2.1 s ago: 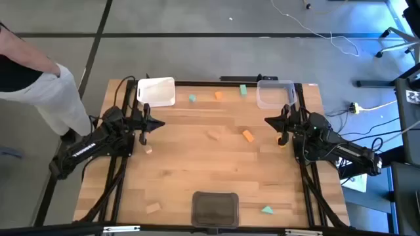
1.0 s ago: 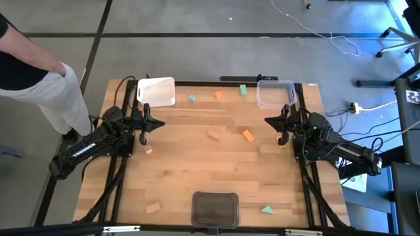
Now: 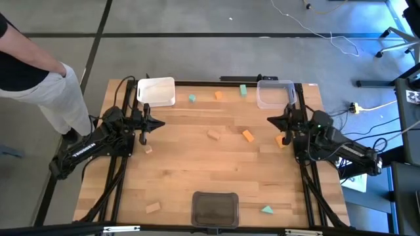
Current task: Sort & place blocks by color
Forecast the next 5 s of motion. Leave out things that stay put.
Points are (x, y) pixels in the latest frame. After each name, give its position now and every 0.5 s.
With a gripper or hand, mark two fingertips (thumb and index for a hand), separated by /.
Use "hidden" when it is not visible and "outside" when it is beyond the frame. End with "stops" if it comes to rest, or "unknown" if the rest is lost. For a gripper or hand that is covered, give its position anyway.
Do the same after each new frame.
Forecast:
robot's right gripper: (268, 117)/(268, 117) (274, 108)/(274, 108) (274, 112)/(275, 111) (267, 114)/(272, 111) (257, 127)/(261, 123) (253, 134)/(257, 130) (250, 135)/(254, 131) (246, 136)/(250, 132) stops

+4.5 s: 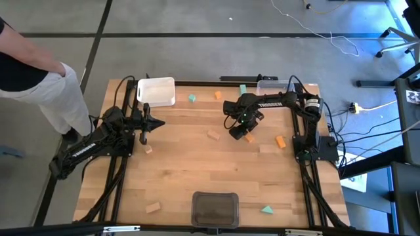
orange rectangular block: (248, 136) (248, 136) (248, 136) (248, 134) (250, 127) (252, 119) (254, 109) (260, 96) (266, 89) (267, 91) (267, 97)
human hand: (66, 73)/(64, 77) (67, 73)/(64, 77) (67, 72)/(65, 77) (68, 72)/(66, 77) (69, 72)/(66, 77) (69, 72)/(66, 77) (69, 71)/(67, 75) (69, 71)/(66, 76) (66, 73)/(63, 77) (58, 70)/(55, 75) (44, 68)/(41, 73)
robot's left gripper: (165, 124)/(165, 124) (165, 124)/(165, 124) (165, 124)/(165, 124) (165, 124)/(165, 124) (165, 124)/(165, 124) (165, 124)/(165, 124) (161, 115)/(161, 115) (159, 109)/(159, 109) (168, 98)/(168, 98) (169, 93)/(169, 93) (169, 93)/(169, 93)
robot's right gripper: (245, 135)/(249, 132) (244, 136)/(249, 133) (244, 136)/(248, 133) (243, 135)/(247, 131) (246, 132)/(249, 129) (247, 123)/(250, 119) (250, 109)/(254, 105) (256, 95)/(260, 92) (262, 83)/(266, 80) (264, 92)/(269, 90) (265, 96)/(271, 94)

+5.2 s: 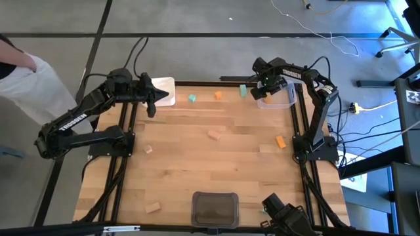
human hand: (37, 68)/(34, 73) (14, 82)/(11, 87) (13, 102)/(10, 107) (12, 118)/(9, 123) outside outside outside outside outside outside outside
robot's left gripper: (169, 93)/(169, 93) (169, 92)/(169, 92) (165, 102)/(165, 102) (155, 122)/(155, 122) (146, 138)/(146, 138) (146, 136)/(146, 136) (146, 136)/(146, 136) (142, 133)/(149, 139) (140, 130)/(148, 138) (142, 138)/(147, 150) (144, 140)/(148, 152)
robot's right gripper: (265, 97)/(271, 94) (255, 84)/(262, 81) (245, 92)/(247, 85) (240, 111)/(240, 102) (242, 125)/(238, 116) stops

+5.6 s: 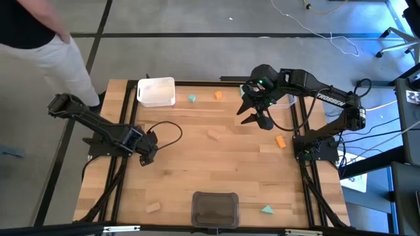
human hand: (70, 39)/(68, 44) (71, 35)/(68, 39) (66, 24)/(64, 29) (61, 22)/(58, 27) (57, 21)/(53, 26) (54, 21)/(50, 26) (51, 9)/(47, 14) (60, 8)/(52, 12) (66, 11)/(60, 16) (72, 14)/(67, 21) (77, 26)/(74, 32)
robot's left gripper: (146, 142)/(151, 154) (146, 142)/(150, 154) (146, 141)/(150, 152) (147, 141)/(152, 152) (149, 147)/(151, 151) (156, 148)/(158, 152) (165, 127)/(168, 131) (157, 99)/(162, 101) (162, 93)/(166, 93) (161, 92)/(167, 93) (162, 86)/(169, 89)
robot's right gripper: (241, 124)/(237, 115) (241, 124)/(237, 115) (241, 124)/(237, 115) (239, 123)/(236, 114) (239, 122)/(236, 114) (238, 121)/(235, 112) (237, 115)/(235, 106) (236, 115)/(234, 105) (235, 114)/(234, 105) (233, 112)/(231, 103) (233, 112)/(231, 103)

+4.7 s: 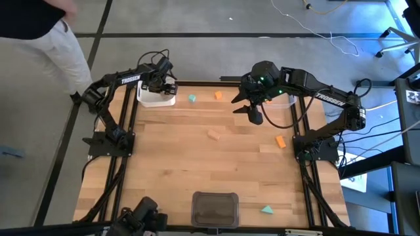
human hand: (75, 16)/(70, 23) (75, 34)/(74, 39) (59, 47)/(66, 51) (36, 32)/(43, 36) (28, 20)/(34, 24) (26, 9)/(30, 12) (29, 3)/(33, 6) outside outside outside outside
robot's left gripper: (161, 92)/(168, 93) (168, 85)/(174, 88) (178, 110)/(180, 117) (174, 125)/(175, 133) (165, 129)/(167, 137) stops
robot's right gripper: (233, 112)/(232, 103) (233, 112)/(231, 103) (236, 120)/(235, 112) (224, 132)/(224, 124) (217, 138)/(218, 131) (215, 140)/(216, 133) (215, 141)/(216, 133) (213, 138)/(212, 130) (210, 138)/(208, 131) (209, 140)/(205, 133) (206, 143)/(200, 137)

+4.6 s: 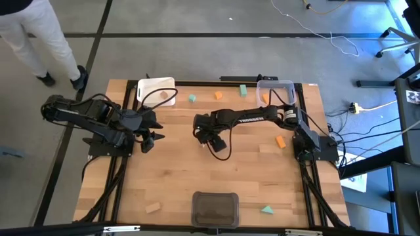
robot's left gripper: (164, 128)/(165, 137) (164, 128)/(165, 137) (164, 128)/(165, 137) (164, 129)/(165, 137) (162, 125)/(166, 131) (165, 119)/(171, 124) (171, 118)/(176, 122) (173, 119)/(178, 124) (173, 118)/(179, 123) (173, 120)/(179, 124) (176, 120)/(179, 123)
robot's right gripper: (209, 141)/(205, 134) (205, 143)/(199, 137) (207, 145)/(202, 139) (204, 141)/(202, 136) (193, 120)/(192, 114) (184, 116)/(183, 111) (180, 122)/(179, 116) (179, 122)/(178, 116) stops

